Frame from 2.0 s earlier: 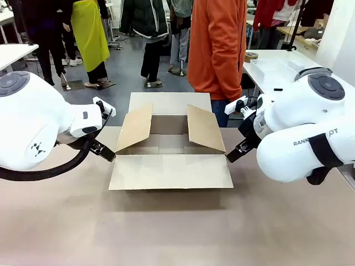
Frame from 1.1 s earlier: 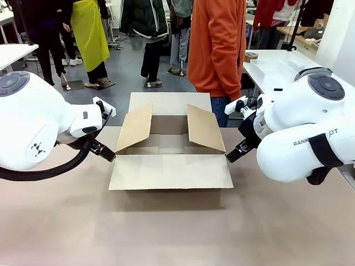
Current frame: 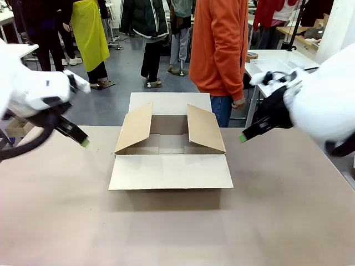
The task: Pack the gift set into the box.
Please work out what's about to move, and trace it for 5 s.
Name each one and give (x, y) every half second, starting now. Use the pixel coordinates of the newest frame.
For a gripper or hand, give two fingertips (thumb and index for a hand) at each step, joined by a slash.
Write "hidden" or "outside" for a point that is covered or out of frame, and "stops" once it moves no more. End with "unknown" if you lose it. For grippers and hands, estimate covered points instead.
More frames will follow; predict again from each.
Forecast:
grey pencil case: (313, 76) (313, 76) (313, 76) (313, 76) (313, 76) (313, 76) hidden hidden hidden (314, 58) (294, 59)
small white box: (296, 66) (296, 66) (296, 66) (297, 63) (287, 59) (268, 59) hidden hidden hidden hidden hidden
hand on the left: (243, 106)/(239, 109) (244, 106)/(239, 109) (242, 107)/(237, 109) (240, 108)/(235, 110) (243, 107)/(238, 109) (245, 106)/(240, 109) outside outside (231, 109)/(227, 111) outside outside
hand on the right: outside outside (277, 55)/(287, 53) (296, 64)/(308, 59) (290, 61)/(298, 54) (273, 60)/(278, 52) outside (266, 63)/(275, 58) outside (317, 52)/(333, 47) (296, 54)/(309, 49)
robot's left gripper: (88, 147)/(68, 134) (26, 113)/(17, 118) outside outside (7, 116)/(6, 137) (72, 129)/(60, 143) (125, 127)/(104, 139) (151, 111)/(125, 121) (153, 110)/(127, 120) (161, 120)/(133, 120) (163, 123)/(136, 123)
robot's right gripper: (258, 131)/(239, 140) (312, 129)/(301, 116) outside outside (347, 129)/(343, 106) (296, 120)/(279, 107) (228, 121)/(204, 120) (223, 130)/(198, 125) stops

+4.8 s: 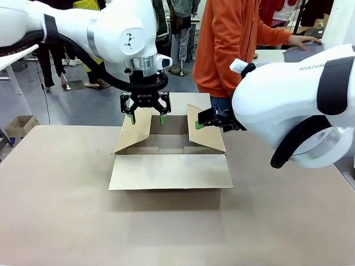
grey pencil case: (304, 53) (279, 66) (271, 68) (271, 69) (271, 69) (271, 69) (271, 69) (271, 69) hidden hidden hidden
hand on the left: outside outside outside outside (230, 111)/(225, 113) outside outside outside outside (239, 109)/(234, 112) outside
hand on the right: (306, 49)/(321, 42) (282, 62)/(291, 59) (275, 66)/(285, 64) outside outside outside (266, 63)/(273, 65) (267, 63)/(275, 65) outside outside outside
robot's left gripper: (163, 123)/(136, 123) (157, 125)/(131, 123) (151, 130)/(125, 127) (146, 127)/(120, 122) (134, 115)/(107, 110) (113, 115)/(86, 114) (104, 124)/(80, 130) (104, 126)/(82, 133) stops
robot's right gripper: (223, 130)/(197, 126) (223, 130)/(197, 126) (223, 130)/(197, 126) (223, 130)/(197, 126) (223, 130)/(197, 126) (223, 130)/(198, 126) (223, 130)/(198, 125) (223, 130)/(198, 125) (225, 125)/(199, 124) (207, 112)/(180, 113) (197, 118)/(171, 124)

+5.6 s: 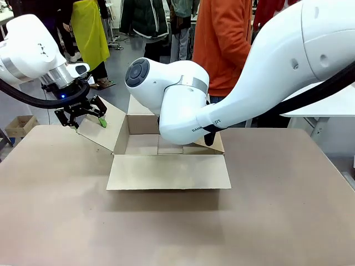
white plastic basket: hidden hidden (273, 57) hidden (244, 73) (240, 80) (221, 74) (185, 72) (174, 114) (167, 140) (167, 142)
grey pencil case: hidden hidden (274, 55) hidden (245, 72) (236, 79) (214, 73) (176, 69) (165, 116) (159, 146) (159, 148)
small white box: hidden hidden hidden hidden (254, 64) (250, 74) (240, 71) (213, 70) (202, 110) (195, 136) (195, 139)
hand on the left: outside outside outside outside (223, 65)/(227, 74) (210, 71)/(212, 81) (189, 59)/(187, 71) (151, 53)/(146, 59) (138, 96)/(132, 104) (138, 110)/(131, 119) (151, 90)/(144, 101)
hand on the right: outside outside outside outside (257, 58)/(264, 60) (256, 66)/(260, 69) (248, 64)/(253, 69) (224, 61)/(226, 73) (212, 102)/(216, 110) (199, 111)/(206, 118) (201, 99)/(207, 106)
robot's right gripper: (199, 123)/(177, 131) (211, 120)/(188, 128) (235, 107)/(209, 112) (248, 119)/(222, 116) (268, 135)/(244, 124) stops

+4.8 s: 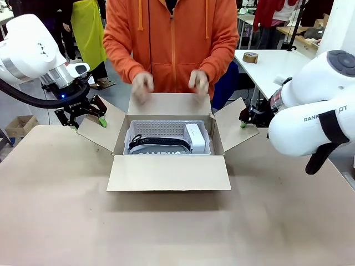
brown cardboard box: (169, 144) (169, 144) (169, 144) (169, 144) (169, 144) (169, 144) (169, 145) (169, 146) (172, 150) (174, 158) (171, 158)
hand on the left: (151, 90)/(144, 101) outside outside outside (128, 111)/(127, 117) (128, 108)/(133, 124) (107, 132)/(118, 146) (108, 145)/(116, 161) (140, 133)/(131, 152) (152, 120)/(133, 134) (157, 119)/(136, 127)
hand on the right: (191, 87)/(200, 98) (212, 111)/(215, 115) (214, 116)/(219, 122) (214, 117)/(219, 122) (211, 118)/(215, 123) (201, 121)/(206, 124) (201, 119)/(199, 120) (188, 117)/(187, 117) (179, 122)/(189, 126) (198, 134)/(208, 142) (199, 131)/(209, 144)
robot's left gripper: (104, 126)/(81, 133) (100, 101)/(80, 113) (3, 59)/(15, 92) (3, 63)/(18, 96) stops
robot's right gripper: (267, 136)/(243, 125) (264, 127)/(241, 113) (320, 107)/(320, 73) (324, 116)/(328, 82) (329, 113)/(331, 78) stops

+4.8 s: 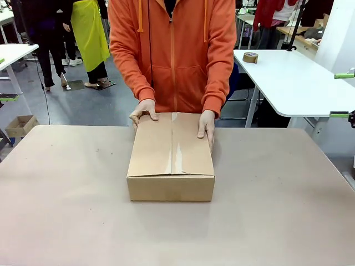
hand on the right: (200, 137)/(211, 150) (196, 123)/(208, 135) (196, 120)/(207, 132) stops
robot's left gripper: (1, 63)/(15, 96) (14, 66)/(27, 98) (105, 108)/(108, 127) (99, 102)/(104, 120) (135, 115)/(142, 110) (145, 114)/(150, 101) (151, 119)/(154, 103) (162, 147)/(163, 128) (163, 145)/(162, 128) (159, 147)/(160, 130) (159, 146)/(159, 130)
robot's right gripper: (328, 113)/(331, 79) (315, 112)/(316, 79) (232, 140)/(222, 120) (233, 126)/(224, 110) (195, 105)/(192, 110) (188, 102)/(189, 113) (176, 123)/(181, 140) (184, 131)/(187, 148) (183, 138)/(185, 155) (187, 139)/(188, 154) (191, 137)/(191, 152)

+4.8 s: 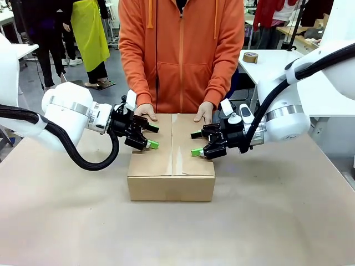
brown tape roll: (251, 58) (251, 58) (251, 58) (251, 58) (255, 56) (248, 57) (202, 78) (185, 76) (179, 86) (176, 94) (176, 94)
hand on the left: (156, 120)/(136, 129) (154, 118)/(136, 127) (168, 115)/(158, 122) (193, 113)/(188, 117) (215, 95)/(210, 100) (234, 63)/(232, 73) (201, 63)/(199, 70) (185, 75)/(181, 84) (181, 178)/(176, 188) (180, 194)/(174, 204) (194, 191)/(177, 199)
hand on the right: (196, 120)/(207, 131) (197, 119)/(207, 129) (200, 116)/(206, 122) (219, 84)/(225, 85) (242, 59)/(249, 56) (247, 57)/(258, 46) (203, 69)/(209, 76) (185, 59)/(190, 72) (180, 78)/(185, 90) (180, 86)/(183, 97) (176, 88)/(182, 99)

